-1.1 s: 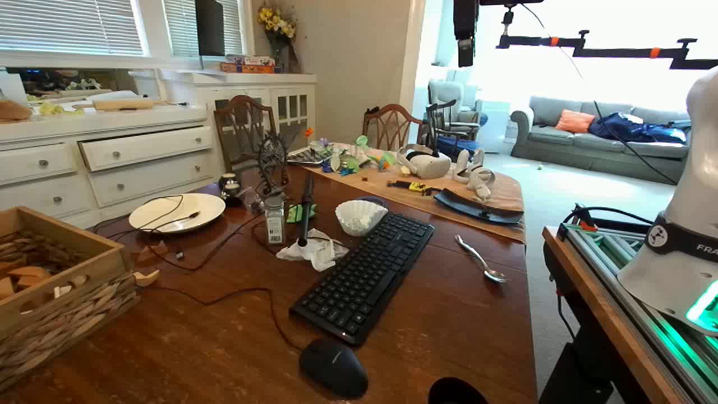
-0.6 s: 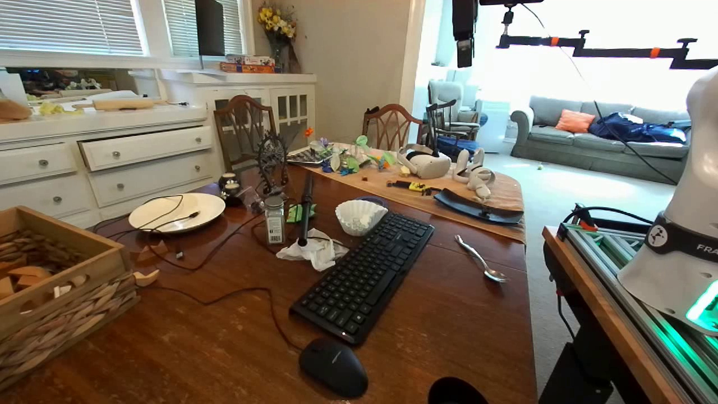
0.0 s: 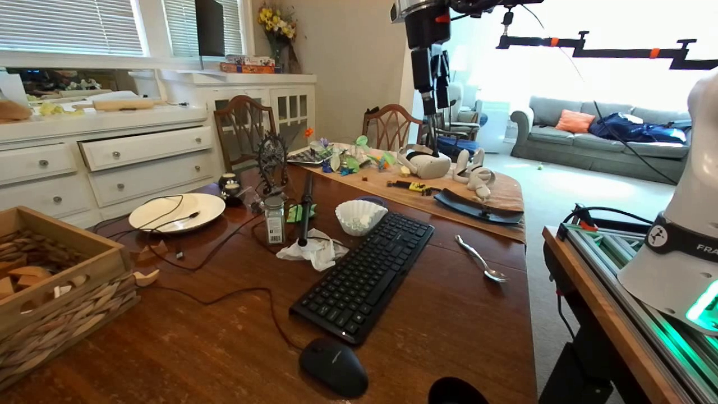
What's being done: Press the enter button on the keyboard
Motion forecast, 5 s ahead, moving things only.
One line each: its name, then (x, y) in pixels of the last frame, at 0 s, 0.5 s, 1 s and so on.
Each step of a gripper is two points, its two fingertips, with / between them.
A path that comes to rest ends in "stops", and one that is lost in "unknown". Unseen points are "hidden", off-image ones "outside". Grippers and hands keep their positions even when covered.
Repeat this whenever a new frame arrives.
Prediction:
gripper: (442, 109)/(431, 115) (409, 147)/(397, 153) (403, 185)/(401, 187) (402, 203)/(402, 203) (401, 202)/(401, 203) (402, 218)/(402, 218) (395, 231)/(395, 231) (390, 239)/(390, 239) (388, 241)/(388, 241) stops

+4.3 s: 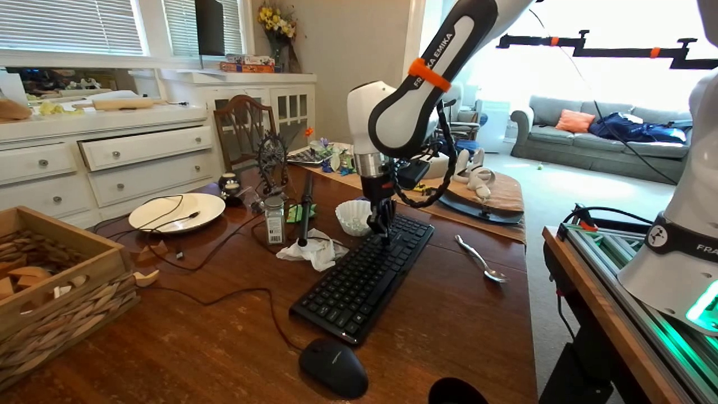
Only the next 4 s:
gripper: (388, 244)/(388, 244) (388, 245)/(388, 246) (391, 244)/(391, 244) (392, 243)/(392, 243) (395, 246)/(395, 246) (395, 247)/(395, 247) (395, 247)/(395, 248) (394, 235)/(394, 235) (405, 211)/(397, 220)

